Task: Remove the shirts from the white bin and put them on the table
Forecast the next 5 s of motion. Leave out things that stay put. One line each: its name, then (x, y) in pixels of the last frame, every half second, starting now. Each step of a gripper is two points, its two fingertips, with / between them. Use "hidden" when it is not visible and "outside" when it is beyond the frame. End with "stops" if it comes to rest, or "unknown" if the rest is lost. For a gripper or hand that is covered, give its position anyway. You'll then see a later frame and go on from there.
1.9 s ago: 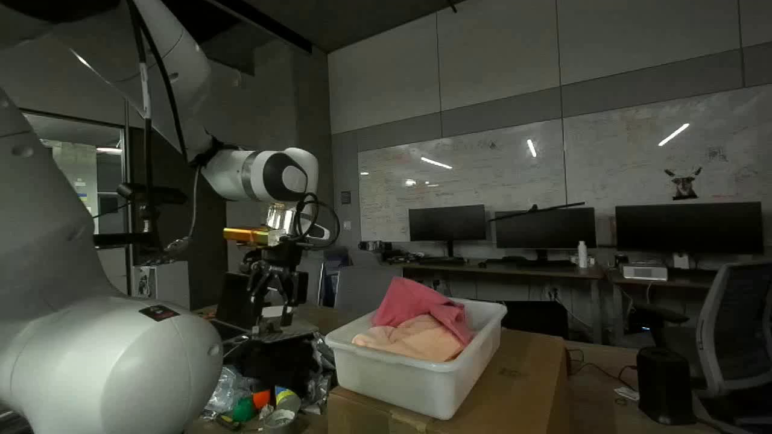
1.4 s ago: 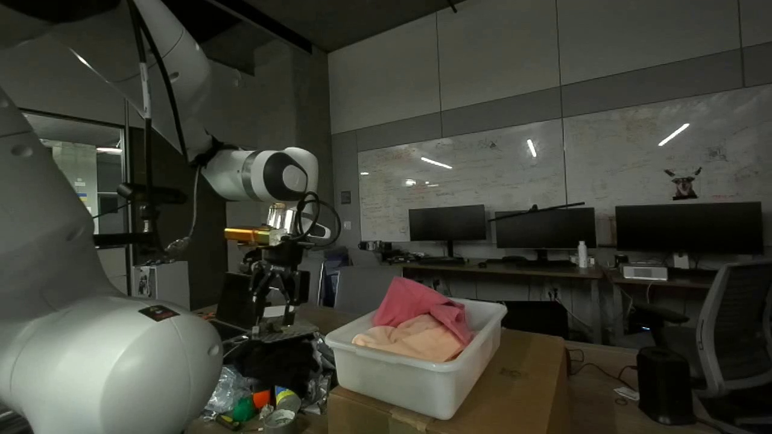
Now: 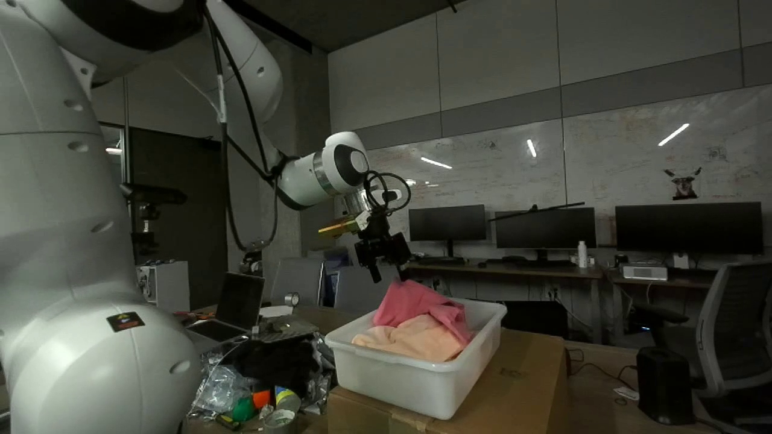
pink shirt: (421, 312) (421, 312) (421, 313) (421, 314) (421, 315) (422, 317) (420, 311) (412, 283) (382, 233) (326, 240) (298, 303)
gripper: (405, 279)/(379, 281) (417, 295)/(389, 299) (430, 302)/(398, 308) (429, 299)/(395, 306) (427, 305)/(397, 312) (417, 313)/(406, 314) (410, 303)/(407, 303) (398, 263)/(396, 263) (375, 206)/(373, 205) (321, 200)/(319, 201) (295, 247)/(293, 248)

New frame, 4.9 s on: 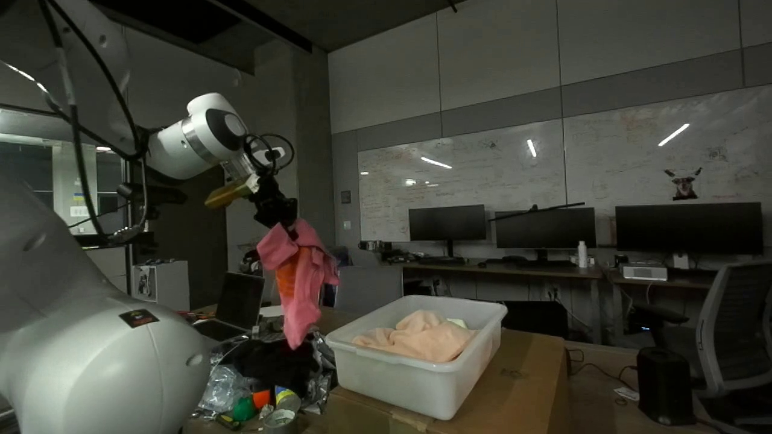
pink shirt: (297, 274) (300, 385) (302, 422) stops
gripper: (296, 238)/(294, 238) (307, 259)/(300, 262) (333, 257)/(310, 266) (365, 260)/(338, 266) (382, 281)/(356, 281) (382, 306)/(358, 301) (382, 323)/(360, 315) (394, 333)/(372, 323) (404, 340)/(381, 331) (410, 346)/(388, 336) (416, 356)/(396, 346)

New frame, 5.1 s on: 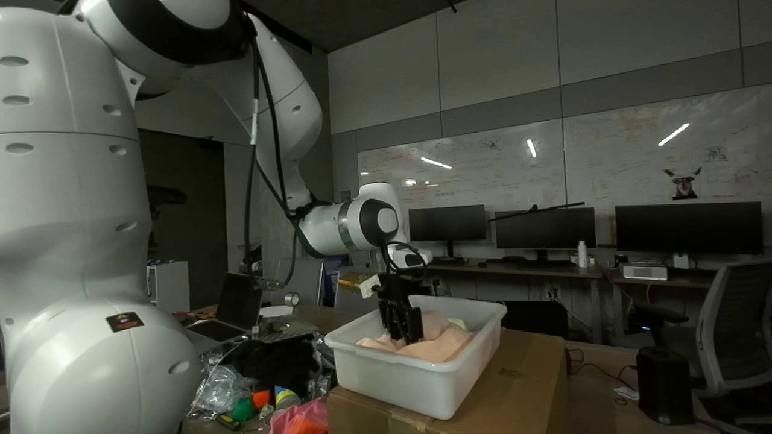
peach shirt: (417, 340) (418, 339) (414, 332) (404, 303) (385, 275) (345, 282) (317, 298) (281, 353) (270, 396) (280, 404) (280, 404)
gripper: (415, 357)/(398, 349) (410, 355)/(406, 353) (408, 316)/(406, 315) (401, 252)/(400, 251) (385, 212)/(383, 211) (327, 234)/(326, 233) (291, 258)/(289, 258) (289, 271)/(285, 271) (313, 271)/(293, 274) (354, 260)/(328, 265) (403, 259)/(377, 261)

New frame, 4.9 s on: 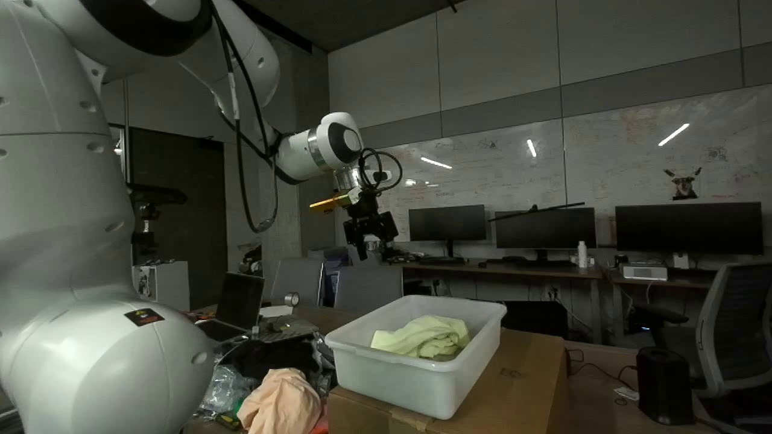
gripper: (391, 256)/(366, 259) (417, 276)/(392, 275) (418, 303)/(390, 300) (423, 312)/(389, 312) (422, 311)/(387, 312) (424, 321)/(389, 322) (429, 326)/(395, 327) (436, 328)/(401, 328) (450, 339)/(415, 337) (445, 349)/(420, 346) (437, 345)/(431, 344)

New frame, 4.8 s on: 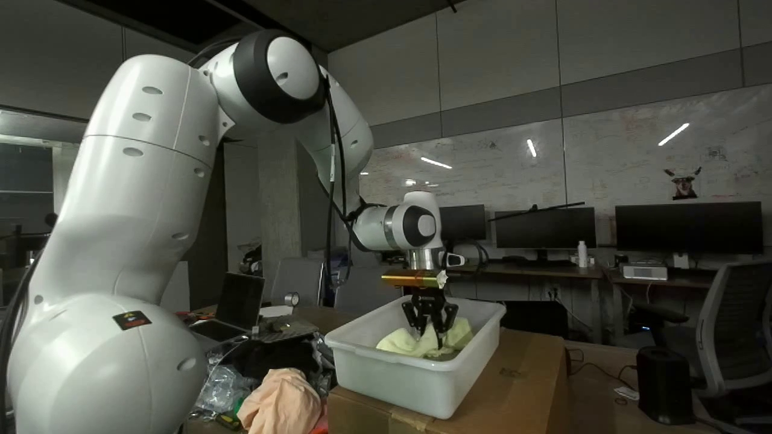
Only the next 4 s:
pale yellow shirt: (426, 340) (419, 328) (413, 316) (396, 306) (357, 297) (319, 288) (301, 326) (312, 426) (312, 426)
gripper: (439, 348)/(426, 346) (438, 342)/(433, 341) (431, 329)/(427, 328) (405, 289)/(401, 288) (372, 262)/(368, 261) (322, 263)/(318, 263) (311, 273)/(298, 275) (331, 273)/(300, 281) (348, 265)/(316, 273)

